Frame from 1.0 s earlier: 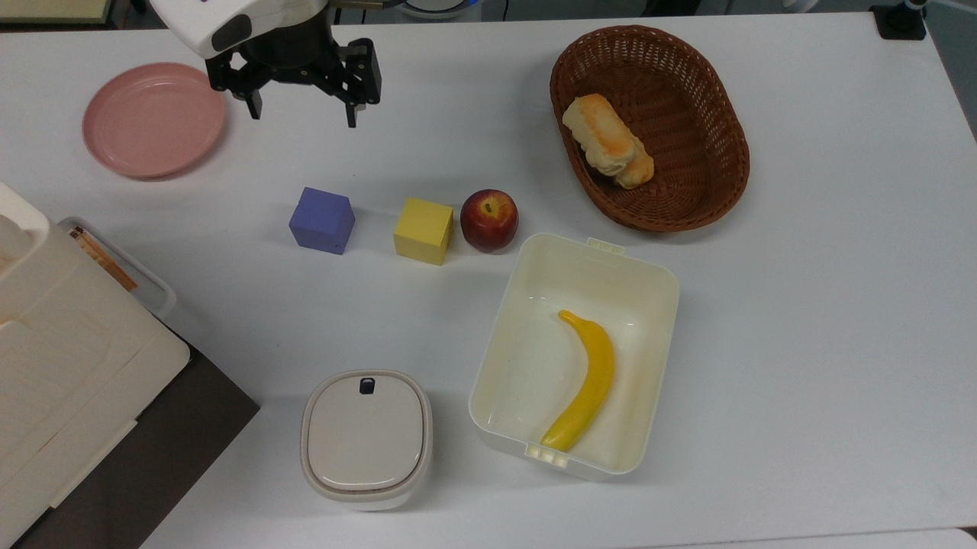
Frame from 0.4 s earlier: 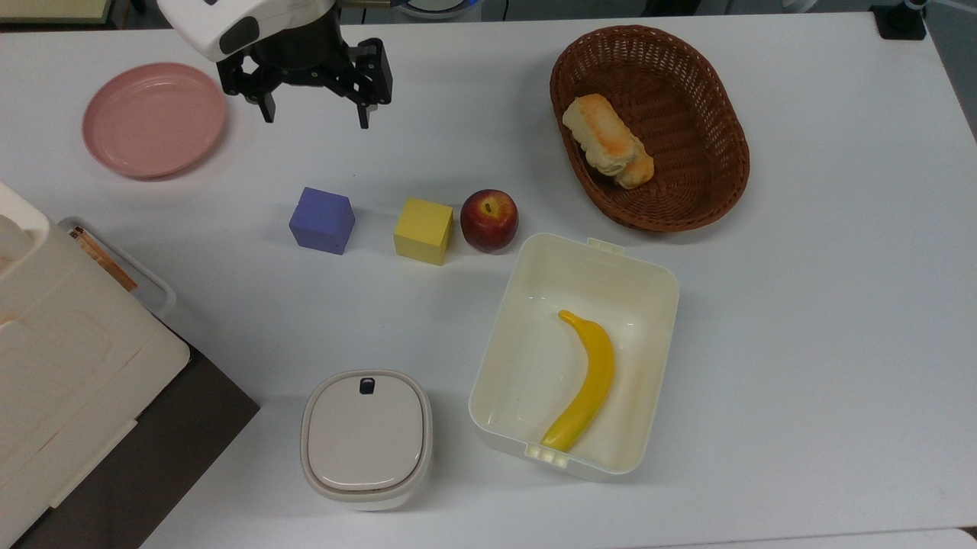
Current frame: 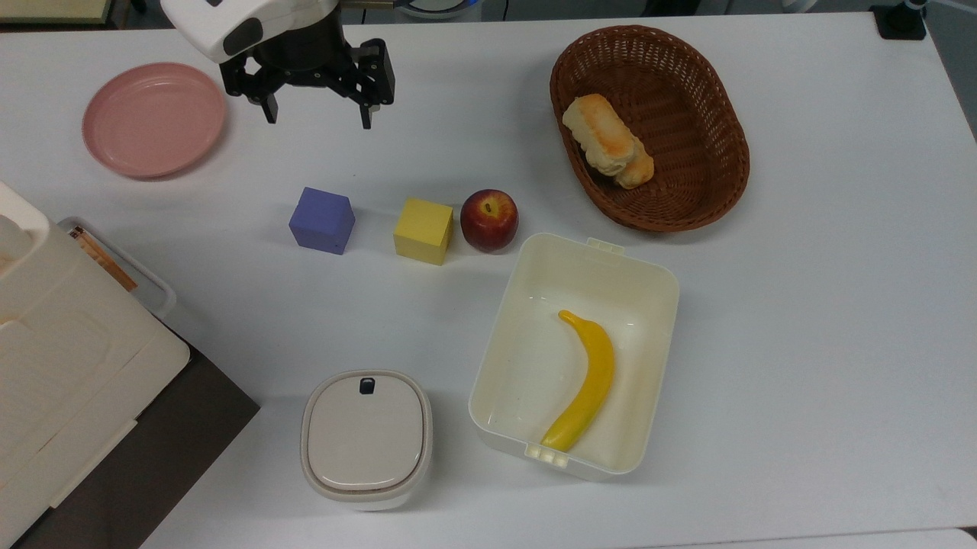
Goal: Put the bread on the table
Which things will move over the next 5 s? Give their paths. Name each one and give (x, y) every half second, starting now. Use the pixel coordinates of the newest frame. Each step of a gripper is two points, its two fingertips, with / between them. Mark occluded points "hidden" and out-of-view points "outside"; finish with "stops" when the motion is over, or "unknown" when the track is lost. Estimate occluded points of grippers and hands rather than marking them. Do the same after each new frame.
golden bread roll: (600, 133) (600, 133) (600, 133) (600, 133) (600, 133) (600, 133) (600, 133) (600, 133) (599, 134) (597, 136) (588, 102)
gripper: (277, 117)/(363, 122) (282, 120)/(368, 124) (289, 121)/(374, 125) (290, 121)/(376, 125) (308, 125)/(392, 126) (371, 129)/(451, 123) (451, 109)/(523, 93) (522, 106)/(586, 82) (556, 132)/(614, 108) (581, 135)/(604, 126) (584, 91)/(589, 90)

